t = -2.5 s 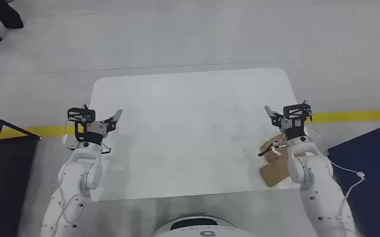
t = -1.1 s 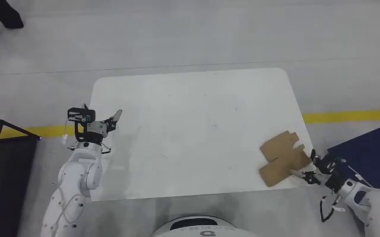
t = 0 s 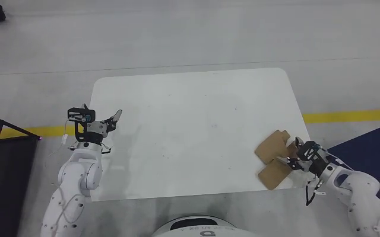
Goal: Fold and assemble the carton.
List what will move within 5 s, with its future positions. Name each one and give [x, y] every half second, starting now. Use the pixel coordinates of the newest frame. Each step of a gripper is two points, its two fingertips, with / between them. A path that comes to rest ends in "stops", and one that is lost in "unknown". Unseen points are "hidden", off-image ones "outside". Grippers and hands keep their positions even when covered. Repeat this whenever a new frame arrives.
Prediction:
brown cardboard carton: [280, 159] [280, 159] [281, 159] [283, 158] [291, 152] [298, 146] [302, 144] [302, 144] [302, 144] [302, 136] [303, 122]
robot's right gripper: [276, 160]/[295, 138] [272, 166]/[293, 140] [266, 165]/[288, 140] [274, 161]/[299, 139] [285, 152]/[313, 136] [300, 140]/[330, 131] [331, 136]/[343, 143] [327, 135]/[331, 143] [322, 135]/[324, 140] [332, 132]/[332, 132] [333, 107]/[333, 107]

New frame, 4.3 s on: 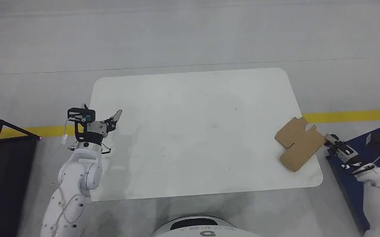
brown cardboard carton: [300, 143] [305, 125] [300, 118] [253, 125] [245, 121] [214, 137] [207, 135] [208, 132] [187, 88] [189, 76] [168, 67]
robot's left gripper: [83, 106]/[123, 111] [83, 106]/[123, 111] [80, 107]/[120, 112] [145, 104]/[170, 124] [157, 103]/[177, 123] [186, 115]/[180, 128] [201, 126]/[194, 140] [198, 131]/[198, 131] [179, 92]/[179, 92] [181, 82]/[181, 82] [165, 71]/[164, 71]
robot's right gripper: [326, 135]/[326, 135] [335, 115]/[334, 115] [333, 107]/[332, 107] [281, 100]/[281, 99] [273, 99]/[272, 99] [235, 110]/[235, 110] [224, 108]/[224, 108] [228, 105]/[228, 105] [285, 93]/[268, 78] [295, 94]/[277, 79] [295, 94]/[277, 79]

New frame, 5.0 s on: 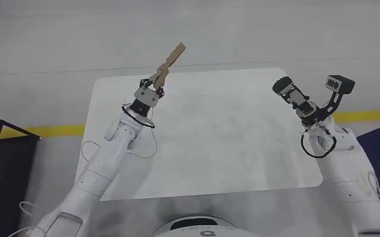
brown cardboard carton: [168, 67] [178, 74] [182, 74] [187, 75] [190, 77] [189, 88] [195, 97] [204, 103] [207, 108] [209, 107] [242, 72]
robot's left gripper: [165, 71]/[164, 71] [174, 79]/[174, 78] [177, 88]/[177, 87] [182, 89]/[182, 89] [188, 92]/[188, 92] [186, 95]/[186, 94] [188, 97]/[188, 97] [197, 105]/[196, 104] [199, 110]/[199, 109] [199, 108]/[199, 107] [185, 108]/[161, 75]
robot's right gripper: [295, 94]/[277, 79] [295, 94]/[277, 79] [295, 94]/[277, 79] [295, 94]/[277, 79] [295, 94]/[277, 79] [283, 99]/[270, 79] [256, 108]/[258, 78] [227, 126]/[236, 84] [218, 121]/[223, 93] [220, 106]/[220, 105] [256, 77]/[256, 77]

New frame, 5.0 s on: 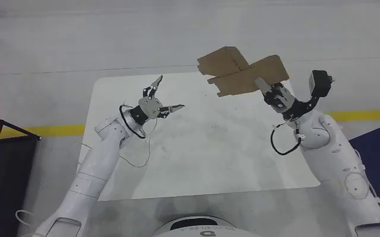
brown cardboard carton: [242, 72] [254, 62] [240, 69] [241, 68] [235, 72] [228, 77] [226, 78] [227, 79] [220, 82] [210, 84] [206, 94]
robot's left gripper: [185, 108]/[161, 75] [190, 114]/[167, 80] [184, 102]/[172, 80] [184, 104]/[179, 85] [187, 107]/[195, 109] [201, 105]/[205, 104] [208, 104]/[208, 104] [208, 105]/[208, 105] [205, 107]/[205, 107] [200, 105]/[200, 105] [203, 113]/[203, 113]
robot's right gripper: [256, 77]/[256, 77] [271, 69]/[271, 69] [257, 75]/[257, 75] [258, 74]/[258, 74] [251, 79]/[251, 79] [247, 83]/[247, 83] [244, 83]/[244, 83] [246, 84]/[244, 84] [260, 80]/[250, 80] [293, 73]/[274, 71] [256, 82]/[245, 80]

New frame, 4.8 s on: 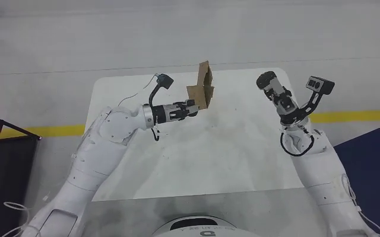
brown cardboard carton: [203, 86] [209, 106] [213, 118] [212, 120] [214, 122] [214, 116] [210, 104] [207, 92] [207, 86] [208, 82] [209, 78]
robot's left gripper: [200, 107]/[200, 107] [202, 126]/[202, 126] [200, 140]/[200, 140] [198, 131]/[198, 131] [201, 136]/[201, 136] [200, 120]/[200, 120] [200, 115]/[200, 115] [196, 107]/[196, 107] [182, 83]/[182, 83] [192, 88]/[192, 88] [192, 88]/[192, 88]
robot's right gripper: [275, 82]/[262, 74] [251, 87]/[238, 88] [265, 77]/[241, 78] [251, 92]/[230, 94] [248, 87]/[226, 91] [247, 98]/[224, 100] [250, 92]/[228, 93] [248, 90]/[227, 90] [262, 83]/[234, 94] [250, 80]/[217, 92] [262, 77]/[227, 86]

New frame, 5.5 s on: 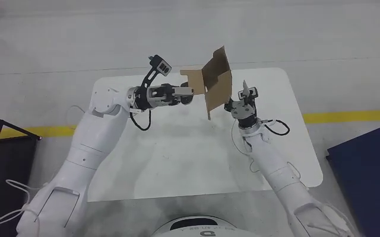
brown cardboard carton: [214, 82] [215, 84] [220, 85] [224, 89] [223, 89] [225, 93] [221, 107] [215, 118] [220, 115] [226, 112] [223, 116]
robot's left gripper: [195, 92]/[195, 91] [197, 95]/[197, 95] [198, 99]/[198, 98] [199, 101]/[199, 101] [190, 97]/[181, 88] [168, 105]/[154, 87] [188, 108]/[187, 104] [194, 106]/[205, 104] [188, 106]/[197, 101] [191, 115]/[200, 113] [196, 110]/[209, 108]
robot's right gripper: [248, 81]/[217, 91] [262, 76]/[226, 84] [265, 77]/[232, 84] [261, 76]/[248, 79] [246, 84]/[246, 84] [242, 84]/[241, 85] [236, 104]/[236, 104] [230, 109]/[230, 109] [238, 107]/[237, 107] [242, 103]/[241, 103] [234, 108]/[233, 108]

